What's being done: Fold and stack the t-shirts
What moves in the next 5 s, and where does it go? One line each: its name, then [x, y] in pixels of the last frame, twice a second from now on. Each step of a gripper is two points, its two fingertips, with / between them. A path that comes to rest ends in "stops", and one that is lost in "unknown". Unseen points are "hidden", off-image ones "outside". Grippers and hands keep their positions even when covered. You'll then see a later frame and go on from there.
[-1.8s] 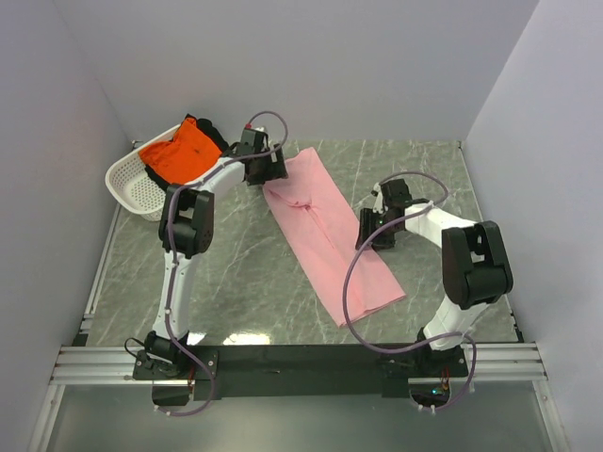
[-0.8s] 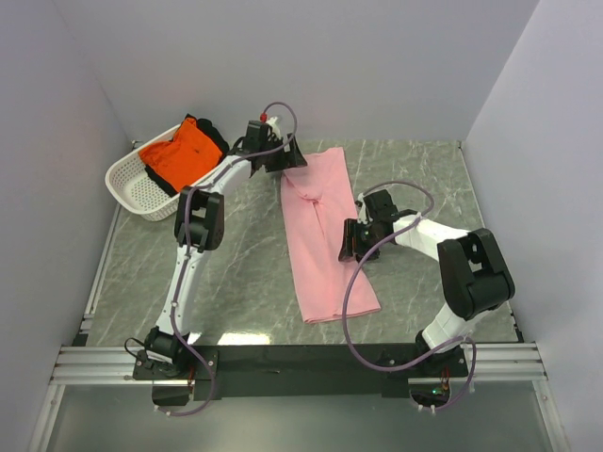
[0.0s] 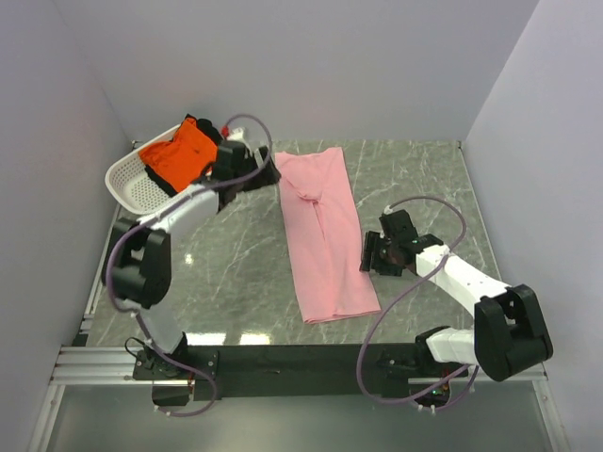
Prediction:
pink t-shirt: [325, 234] [325, 234] [325, 234] [325, 234] [325, 234] [325, 235] [318, 240] [317, 240] [317, 232] [318, 230] [318, 223]
robot's left gripper: [256, 182]/[281, 175] [271, 273]/[298, 272] [285, 303]/[309, 305] [295, 313]/[314, 314] [302, 315]/[310, 316] [306, 316]/[306, 316] [288, 320]/[288, 320] [294, 311]/[294, 311] [298, 291]/[298, 291] [298, 287]/[298, 287] [298, 270]/[298, 270]
robot's right gripper: [360, 269]/[379, 272] [364, 280]/[384, 285] [361, 296]/[380, 300] [363, 304]/[382, 309] [368, 306]/[377, 308] [364, 309]/[364, 309] [353, 323]/[353, 323] [341, 306]/[341, 306] [340, 288]/[340, 288] [335, 284]/[335, 284] [344, 267]/[344, 267]

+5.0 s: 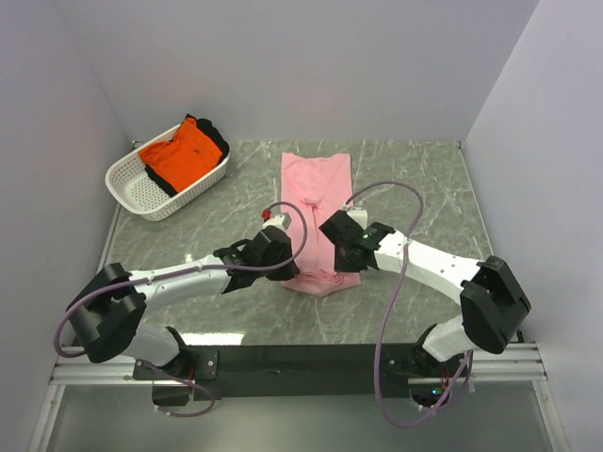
pink t-shirt: [318, 223] [318, 215] [318, 209] [319, 204] [319, 202] [318, 201] [317, 200] [315, 210] [314, 219] [312, 225] [310, 229]
robot's left gripper: [298, 270]/[298, 270] [293, 243]/[293, 243] [292, 218]/[292, 218] [291, 210]/[291, 210] [289, 211]/[289, 211] [270, 194]/[296, 189] [313, 223]/[337, 225] [309, 239]/[332, 243] [305, 254]/[327, 261] [302, 260]/[325, 269] [299, 246]/[325, 256]
robot's right gripper: [344, 267]/[344, 267] [340, 235]/[340, 235] [341, 214]/[341, 214] [346, 207]/[346, 207] [345, 199]/[345, 199] [340, 189]/[359, 191] [344, 209]/[363, 212] [342, 211]/[362, 214] [307, 230]/[326, 230] [302, 216]/[321, 217] [324, 203]/[345, 205]

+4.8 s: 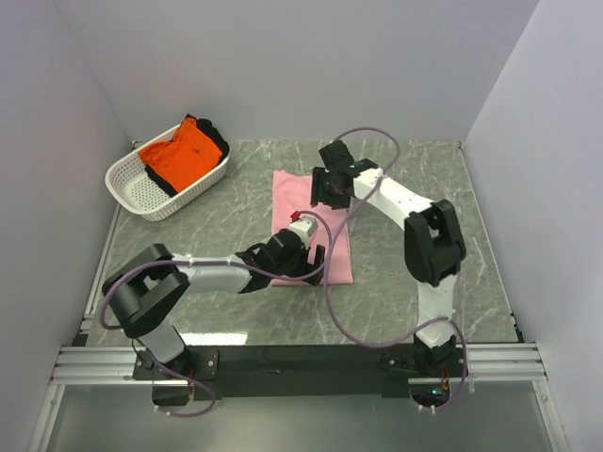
pink t-shirt: [310, 229] [310, 229] [310, 229] [310, 229] [310, 229] [311, 234] [313, 251] [316, 276] [317, 274] [317, 271] [318, 267]
robot's left gripper: [301, 261]/[325, 271] [275, 249]/[304, 252] [262, 282]/[289, 281] [264, 282]/[285, 280] [273, 280]/[281, 280] [277, 282]/[277, 282] [278, 302]/[278, 302] [283, 325]/[283, 325] [288, 326]/[288, 326] [286, 306]/[286, 306] [283, 281]/[283, 281]
robot's right gripper: [313, 205]/[332, 206] [340, 237]/[361, 239] [337, 267]/[357, 270] [333, 273]/[353, 276] [338, 274]/[349, 276] [342, 279]/[342, 279] [346, 299]/[346, 299] [352, 319]/[352, 319] [356, 315]/[356, 315] [356, 295]/[356, 295] [354, 266]/[354, 266]

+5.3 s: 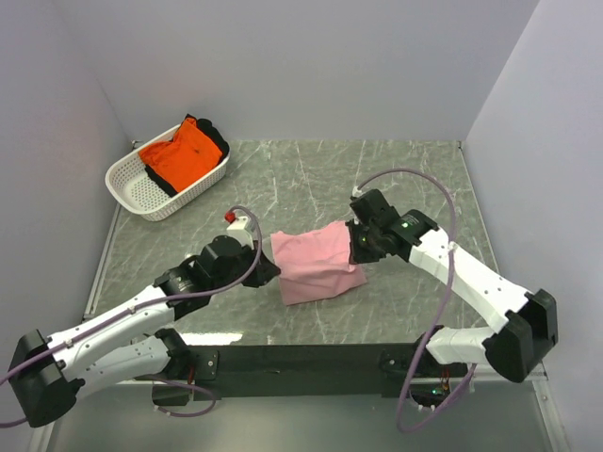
pink t-shirt: [318, 263] [317, 263] [316, 259] [315, 253] [314, 248] [316, 248] [315, 248] [311, 247] [301, 245] [302, 244] [307, 242]
robot's left gripper: [279, 269]/[279, 269] [275, 260]/[275, 260] [274, 248]/[274, 248] [274, 239]/[274, 239] [256, 217]/[279, 214] [280, 234]/[303, 235] [302, 263]/[323, 266] [294, 263]/[318, 267] [277, 250]/[303, 254] [276, 252]/[301, 255] [282, 252]/[307, 256]
robot's right gripper: [351, 260]/[351, 260] [341, 243]/[341, 243] [335, 237]/[335, 237] [333, 226]/[333, 226] [332, 204]/[350, 206] [324, 222]/[340, 222] [312, 223]/[328, 223] [332, 219]/[350, 221] [331, 245]/[347, 249] [327, 252]/[342, 258] [321, 249]/[332, 253]

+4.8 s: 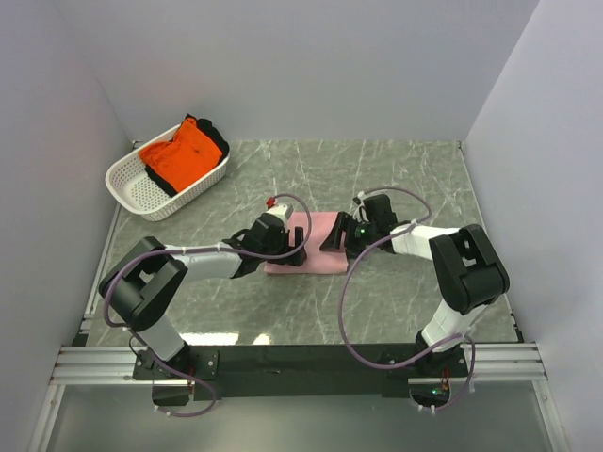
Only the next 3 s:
pink t-shirt: [306, 243] [307, 240] [343, 214] [388, 197] [414, 193] [422, 192] [430, 191]
robot's left gripper: [281, 252]/[306, 256] [282, 253]/[308, 257] [265, 234]/[291, 237] [254, 240]/[280, 243] [254, 243]/[280, 245] [254, 243]/[280, 246] [249, 239]/[276, 241]
robot's right gripper: [320, 249]/[335, 255] [329, 246]/[329, 246] [358, 202]/[358, 202] [413, 201]/[413, 201] [451, 189]/[451, 189] [447, 187]/[472, 183] [433, 185]/[465, 186]

